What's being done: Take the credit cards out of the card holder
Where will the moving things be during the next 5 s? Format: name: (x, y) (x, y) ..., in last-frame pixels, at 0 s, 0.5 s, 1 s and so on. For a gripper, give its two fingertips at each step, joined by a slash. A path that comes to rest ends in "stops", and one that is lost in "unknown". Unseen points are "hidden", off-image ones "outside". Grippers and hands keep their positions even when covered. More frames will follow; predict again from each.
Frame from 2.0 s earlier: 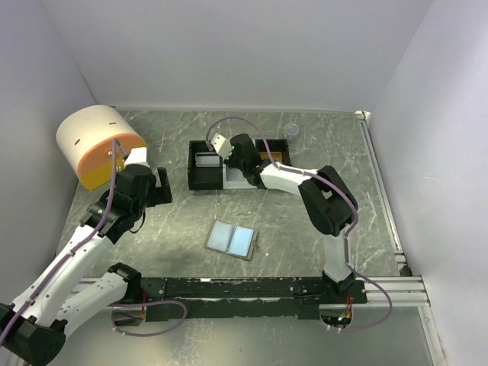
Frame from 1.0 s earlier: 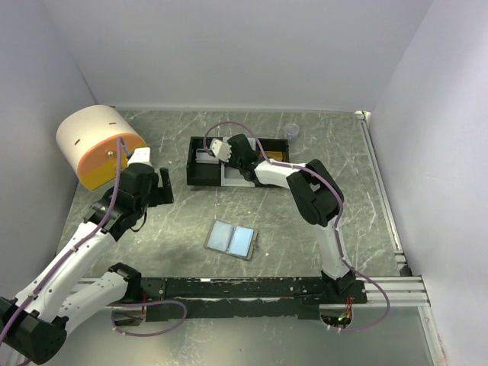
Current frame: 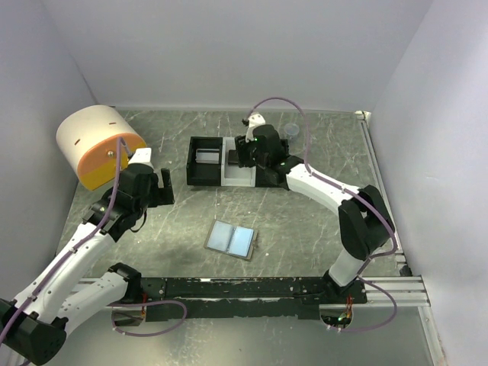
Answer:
open blue card holder: (231, 239) (231, 239) (231, 239) (230, 240) (228, 242) (229, 249) stops
robot's right gripper: (236, 155)/(247, 152) (224, 208)/(237, 205) (218, 223)/(238, 220) (213, 228)/(233, 226) (211, 233)/(227, 229) (213, 243)/(225, 235) (215, 243)/(224, 237) (204, 241)/(223, 232) (209, 247)/(226, 240) (209, 247)/(223, 242) (211, 246)/(222, 242)

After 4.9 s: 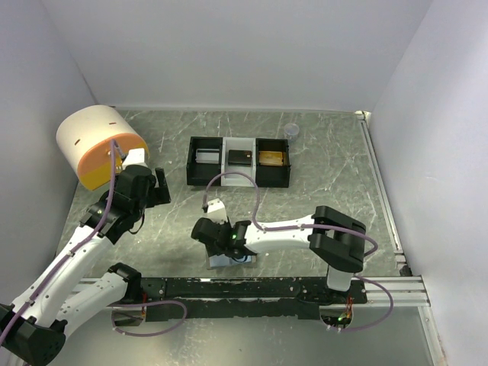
robot's left gripper: (138, 193)/(165, 189) (139, 193)/(166, 189) (151, 194)/(177, 192) (207, 227)/(222, 228) (218, 249)/(231, 249) (227, 250)/(238, 250) (239, 249)/(250, 250) (234, 237)/(249, 240) (179, 235)/(198, 229) (168, 238)/(187, 231) (168, 238)/(188, 231)
robot's right gripper: (211, 246)/(221, 242) (215, 242)/(218, 242) (222, 240)/(223, 240) (227, 239)/(229, 239) (228, 238)/(230, 239) (226, 238)/(229, 239) (237, 222)/(250, 224) (238, 223)/(248, 224) (216, 239)/(230, 237) stops

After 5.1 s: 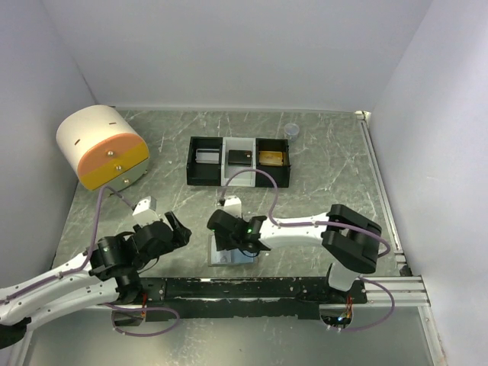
robot's left gripper: (169, 238)/(190, 231) (178, 238)/(199, 231) (171, 237)/(190, 229) (177, 238)/(198, 231) (197, 243)/(213, 239) (211, 249)/(221, 247) (217, 250)/(224, 249) (221, 251)/(231, 250) (237, 245)/(248, 245) (226, 241)/(238, 241) (214, 243)/(230, 242)
robot's right gripper: (218, 242)/(230, 240) (215, 241)/(231, 238) (213, 242)/(230, 238) (214, 240)/(228, 238) (213, 239)/(227, 238) (214, 239)/(226, 238) (214, 239)/(226, 238) (217, 234)/(234, 233) (237, 222)/(255, 223) (233, 231)/(244, 231) (227, 237)/(239, 236)

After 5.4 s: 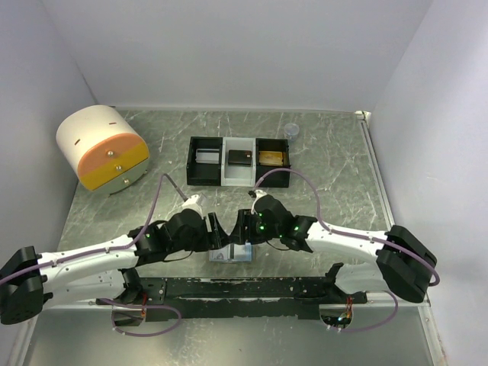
robot's left gripper: (215, 241)/(231, 240) (217, 242)/(231, 241) (222, 244)/(236, 244) (224, 240)/(238, 241) (222, 244)/(236, 244) (230, 251)/(236, 250) (233, 250)/(235, 249) (235, 251)/(235, 251) (231, 250)/(231, 250) (230, 253)/(232, 252) (234, 249)/(234, 249)
robot's right gripper: (229, 239)/(239, 238) (238, 239)/(243, 240) (246, 240)/(250, 241) (243, 235)/(246, 236) (243, 241)/(247, 242) (245, 244)/(248, 245) (245, 245)/(249, 246) (245, 245)/(249, 245) (235, 240)/(239, 240) (242, 243)/(246, 244) (241, 243)/(245, 243)

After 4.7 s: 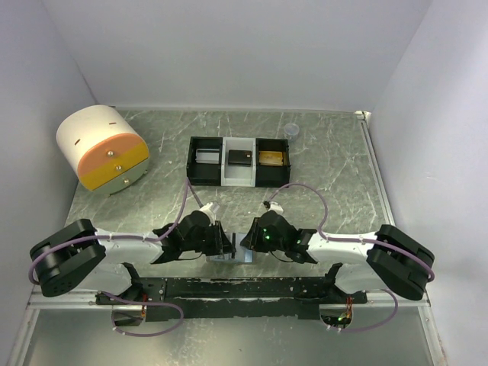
black and white three-compartment tray: (239, 162) (239, 162) (239, 162) (239, 162) (239, 162) (239, 162) (242, 166) (250, 170) stops
black credit card: (239, 157) (239, 157) (239, 157) (239, 157) (239, 157) (239, 157) (243, 161) (249, 164) stops
silver card with black stripe: (238, 246) (236, 245) (225, 236) (214, 228) (205, 227) (202, 226) (202, 226) (208, 225) (214, 221) (223, 220) (226, 220)
robot's left gripper: (233, 250)/(235, 250) (231, 248)/(231, 248) (223, 239)/(223, 239) (211, 232)/(211, 232) (203, 230)/(203, 230) (200, 231)/(200, 231) (200, 229)/(200, 229) (203, 229)/(203, 229) (209, 226)/(209, 226) (219, 224)/(219, 224) (221, 225)/(221, 225)
robot's right gripper: (241, 243)/(246, 244) (241, 242)/(245, 243) (238, 229)/(244, 230) (243, 186)/(262, 188) (242, 175)/(262, 174) (250, 176)/(268, 175) (256, 180)/(275, 179) (267, 182)/(286, 181) (251, 194)/(267, 193) (239, 212)/(244, 209) (230, 221)/(232, 219)

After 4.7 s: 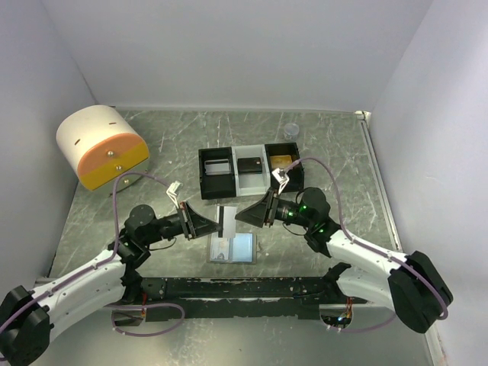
silver card with black stripe: (226, 221) (226, 220) (228, 213) (231, 186) hidden hidden hidden hidden hidden hidden hidden
robot's left gripper: (221, 226)/(221, 226) (221, 225)/(221, 225) (211, 216)/(221, 216) (165, 200)/(191, 198) (140, 194)/(167, 190) stops
robot's right gripper: (236, 216)/(238, 214) (228, 220)/(228, 219) (230, 213)/(230, 213) (233, 187)/(234, 186) (222, 171)/(223, 171) (218, 164)/(218, 163) (219, 165)/(219, 164) (220, 162)/(220, 160) (220, 167)/(222, 162) stops

